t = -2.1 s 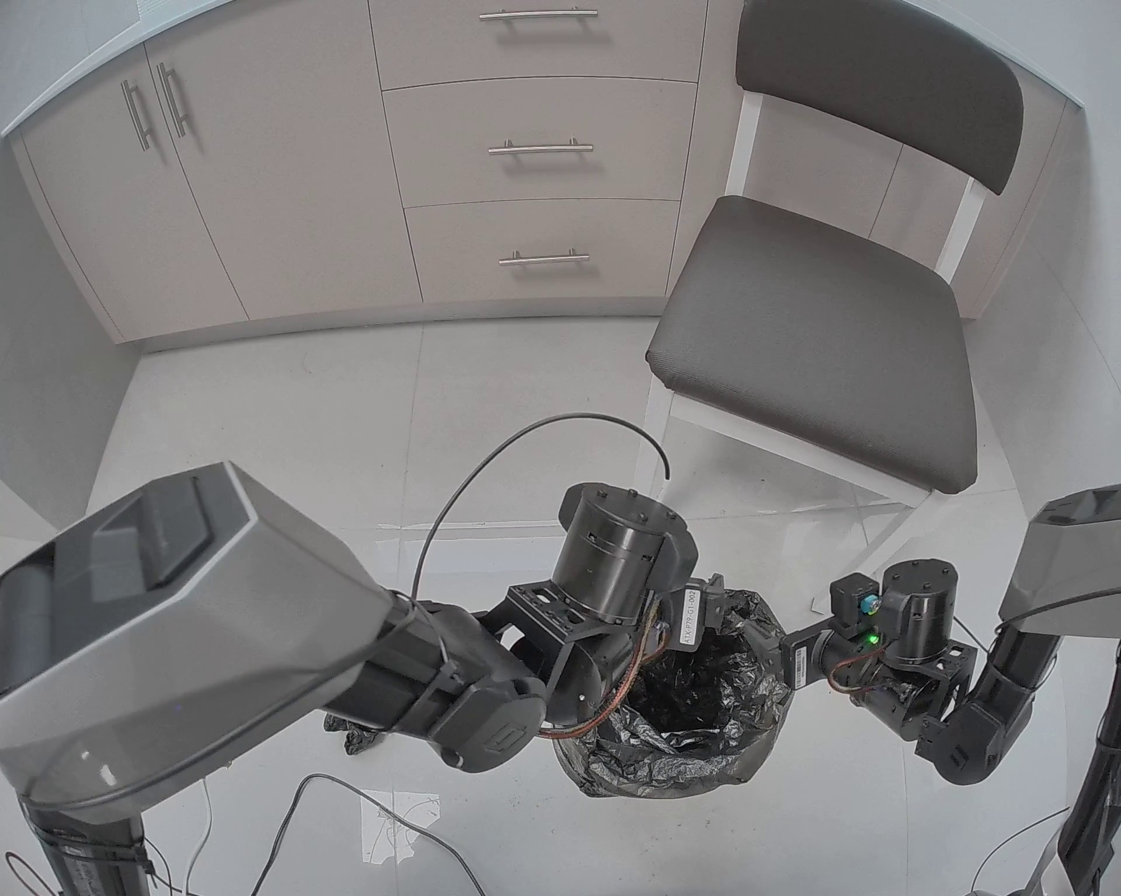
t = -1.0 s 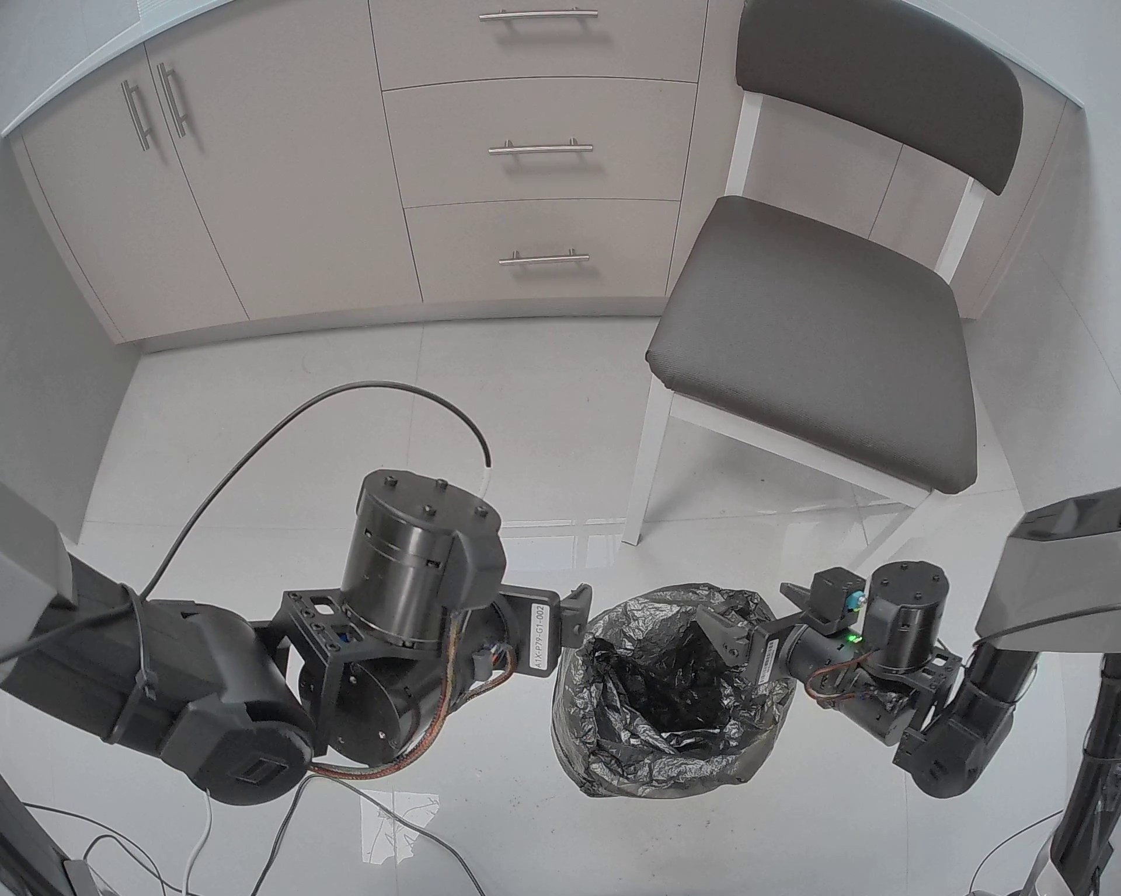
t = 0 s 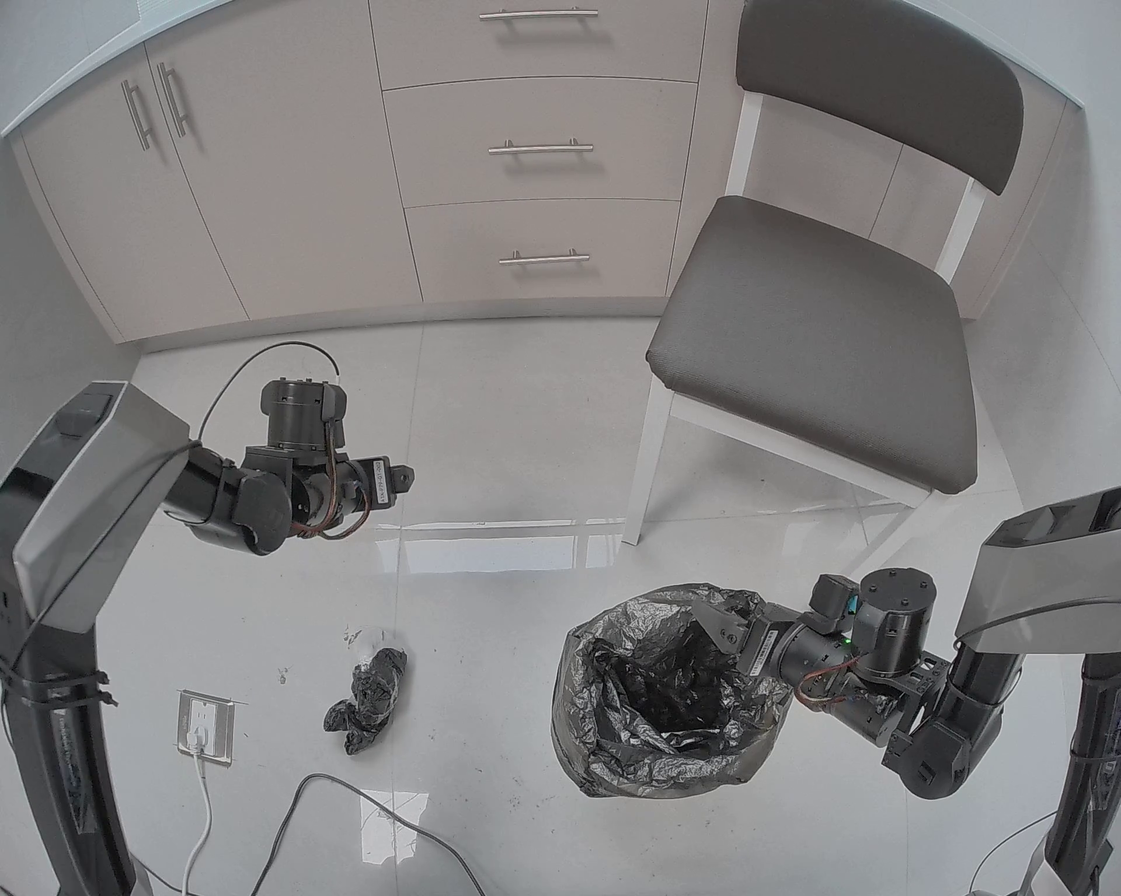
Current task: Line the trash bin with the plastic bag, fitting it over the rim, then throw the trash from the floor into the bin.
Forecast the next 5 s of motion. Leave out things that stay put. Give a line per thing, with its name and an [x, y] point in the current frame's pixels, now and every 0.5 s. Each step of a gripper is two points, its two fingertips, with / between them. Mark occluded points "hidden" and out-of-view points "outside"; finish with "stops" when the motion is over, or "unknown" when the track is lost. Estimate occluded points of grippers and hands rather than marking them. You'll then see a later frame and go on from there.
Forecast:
crumpled black and white trash: [368, 702] [368, 702] [384, 737] [393, 748] [395, 756] [408, 772] [440, 775] [546, 749] [592, 729] [630, 715] [655, 705]
robot's left gripper: [336, 485]/[410, 478] [352, 538]/[415, 542] [366, 693]/[426, 700] [371, 712]/[431, 719] [399, 718]/[407, 719] [403, 729]/[412, 729] [435, 730]/[446, 729] [542, 688]/[554, 687] [609, 649]/[621, 650] [655, 633]/[667, 636] [622, 628]/[708, 651]
robot's right gripper: [698, 601]/[768, 604] [689, 624]/[755, 631] [689, 634]/[755, 641] [690, 635]/[756, 642] [689, 635]/[755, 643] [692, 630]/[758, 636] [717, 574]/[782, 585] [752, 513]/[815, 528] [764, 496]/[826, 513] stops

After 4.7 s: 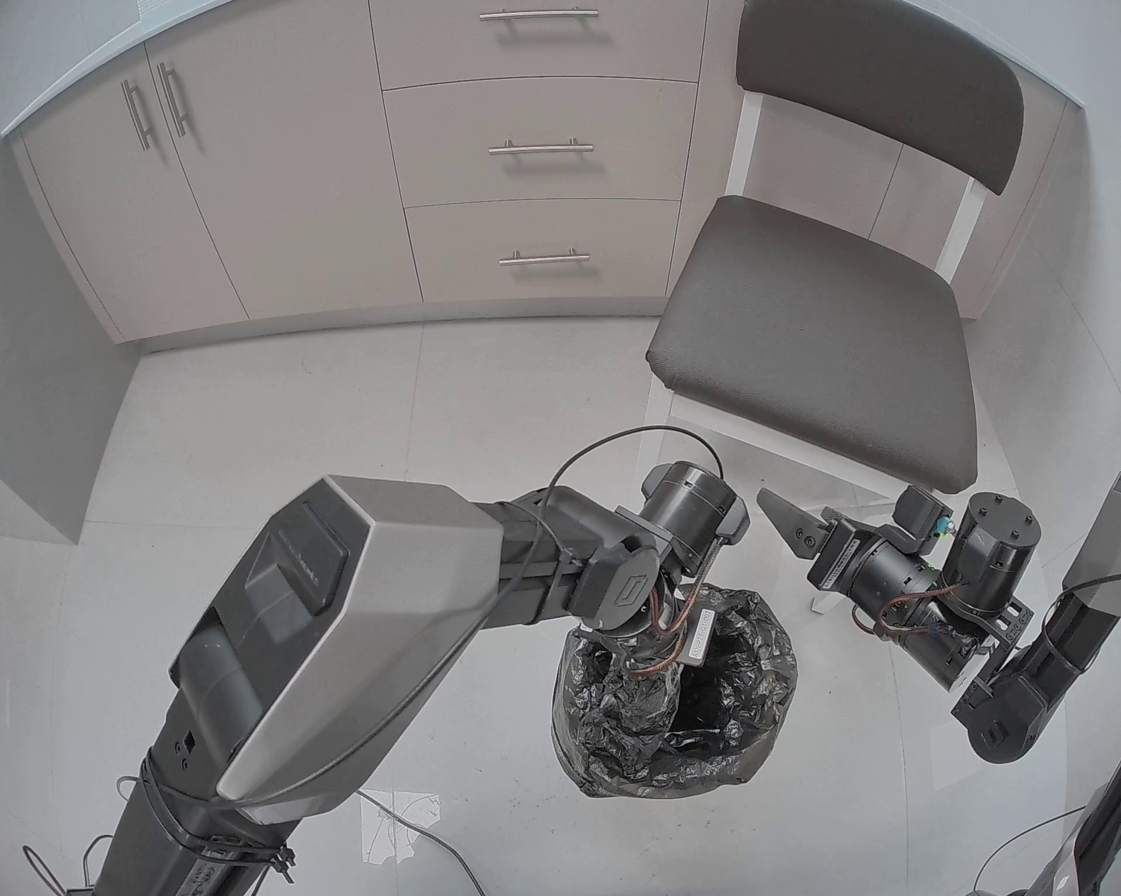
crumpled black and white trash: [639, 712] [666, 701] [671, 695] stops
robot's left gripper: [655, 638]/[668, 641] [619, 626]/[711, 650] [576, 665]/[674, 691] [385, 747]/[516, 785] [215, 638]/[361, 636] [73, 602]/[165, 570] [11, 614]/[83, 595] outside outside outside/[31, 799] outside/[63, 746]
robot's right gripper: [765, 492]/[826, 509] [764, 493]/[826, 509] [747, 520]/[810, 530] [714, 577]/[780, 575] [744, 544]/[809, 541] [867, 476]/[921, 487] [972, 450]/[1011, 465] [1102, 476]/[1120, 471] outside outside outside

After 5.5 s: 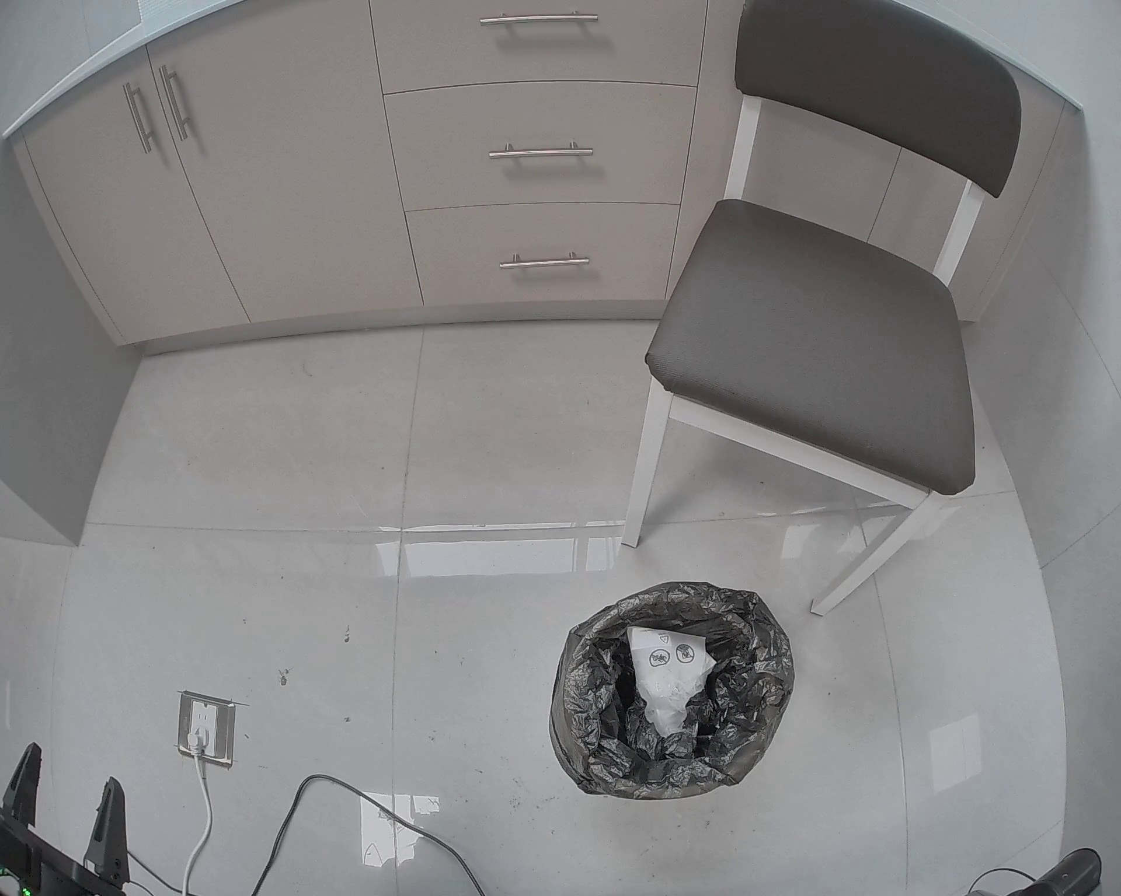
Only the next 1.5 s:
robot's right gripper: outside outside outside [1058, 750]/[1116, 712]

